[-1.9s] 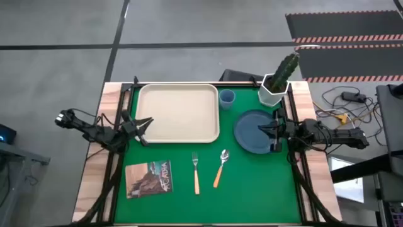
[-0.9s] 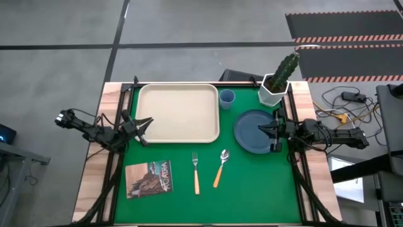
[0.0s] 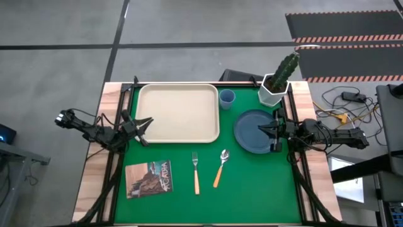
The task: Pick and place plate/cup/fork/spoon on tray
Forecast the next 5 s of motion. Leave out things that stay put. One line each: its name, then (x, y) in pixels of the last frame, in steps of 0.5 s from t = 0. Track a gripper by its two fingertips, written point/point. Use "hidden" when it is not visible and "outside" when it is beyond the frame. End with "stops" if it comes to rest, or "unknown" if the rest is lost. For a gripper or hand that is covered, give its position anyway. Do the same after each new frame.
robot's left gripper: (153, 119)/(153, 120) (153, 120)/(153, 120) (153, 120)/(153, 120) (153, 120)/(153, 120) (153, 120)/(153, 120) (148, 114)/(148, 114) (143, 112)/(143, 113) (158, 108)/(158, 108) (181, 104)/(182, 104) (217, 101)/(217, 102) (232, 104)/(233, 104)
robot's right gripper: (259, 128)/(259, 128) (259, 128)/(259, 128) (259, 128)/(259, 128) (259, 128)/(259, 128) (262, 123)/(262, 123) (270, 116)/(270, 116) (275, 111)/(275, 111) stops

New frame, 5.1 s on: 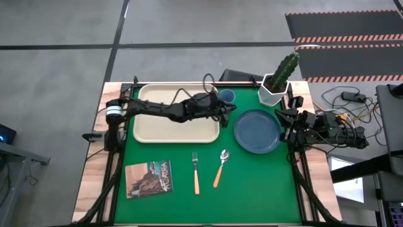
blue cup: (227, 99) (227, 99) (227, 99) (226, 99) (227, 101) (206, 90) hidden hidden hidden hidden hidden
robot's left gripper: (235, 106)/(236, 106) (228, 105)/(229, 105) (227, 97)/(229, 104) (226, 100)/(228, 106) (228, 100)/(228, 101) (211, 90)/(211, 90) (173, 87)/(173, 87) (169, 88)/(169, 88) (165, 90)/(165, 90) (164, 90)/(166, 92) (167, 88)/(170, 91)

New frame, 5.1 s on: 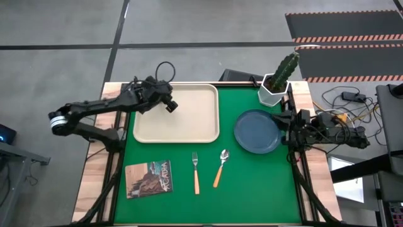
blue plate: (257, 131) (257, 131) (257, 131) (258, 131) (258, 131) (256, 129) (251, 125) (245, 118) (225, 105) (198, 107) (188, 111)
robot's left gripper: (168, 88)/(171, 91) (178, 100)/(180, 104) (173, 99)/(175, 102) stops
robot's right gripper: (270, 116)/(270, 116) (248, 125)/(248, 125) (247, 134)/(247, 134) (236, 142)/(236, 142) (234, 145)/(236, 141) (231, 146)/(234, 142) (230, 142)/(230, 142) (232, 133)/(232, 133) (217, 124)/(217, 124) (192, 127)/(192, 127) (185, 131)/(185, 131)

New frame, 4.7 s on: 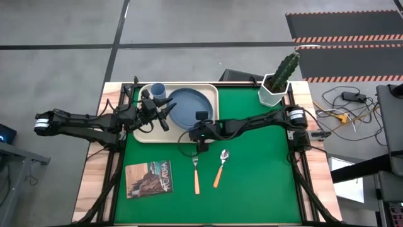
robot's left gripper: (173, 99)/(175, 102) (172, 98)/(174, 102) (172, 98)/(174, 102) (179, 116)/(180, 119) (186, 134)/(187, 137) (206, 148)/(208, 151) (193, 178)/(195, 179) (198, 180)/(198, 180) (196, 178)/(199, 179) (192, 176)/(197, 177) (192, 173)/(197, 174)
robot's right gripper: (189, 129)/(189, 129) (185, 131)/(185, 131) (185, 130)/(185, 130) (186, 134)/(186, 128) (212, 151)/(211, 145) (245, 140)/(244, 136) (256, 136)/(255, 133) (253, 132)/(253, 130) stops

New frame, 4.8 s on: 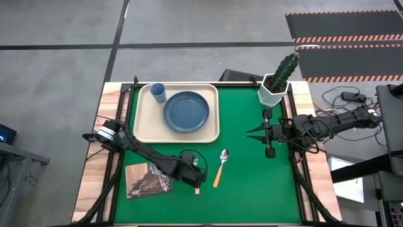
fork with orange handle: (196, 173) (192, 171) (188, 168) (176, 156) (167, 148) (165, 148) (162, 140) (156, 126) (151, 118) stops
robot's left gripper: (192, 172)/(197, 174) (192, 172)/(194, 173) (191, 167)/(191, 167) (179, 151)/(180, 152) (167, 148)/(167, 148) (166, 148)/(167, 148) (165, 144)/(166, 144) (157, 127)/(157, 127) (149, 119)/(149, 119) stops
robot's right gripper: (253, 133)/(253, 130) (252, 129)/(252, 127) (254, 126)/(254, 124) (249, 116)/(250, 114) (241, 110)/(242, 108) stops

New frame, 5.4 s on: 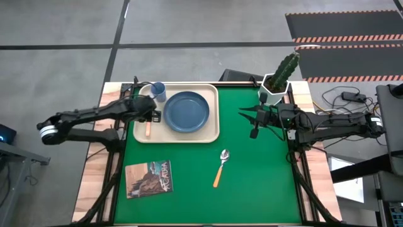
robot's left gripper: (148, 116)/(150, 116) (164, 112)/(166, 112) (189, 123)/(191, 124) (195, 130)/(196, 131) (192, 131)/(193, 133) (192, 131)/(192, 133) (192, 129)/(192, 131) (191, 128)/(192, 131) (190, 125)/(190, 127) stops
robot's right gripper: (242, 109)/(242, 107) (242, 110)/(242, 107) (242, 108)/(243, 105) (242, 109)/(243, 107) (242, 110)/(242, 108) (242, 110)/(242, 108) (244, 142)/(243, 140) (241, 153)/(240, 152) (236, 156)/(236, 155) (227, 153)/(227, 151) (226, 142)/(226, 139)

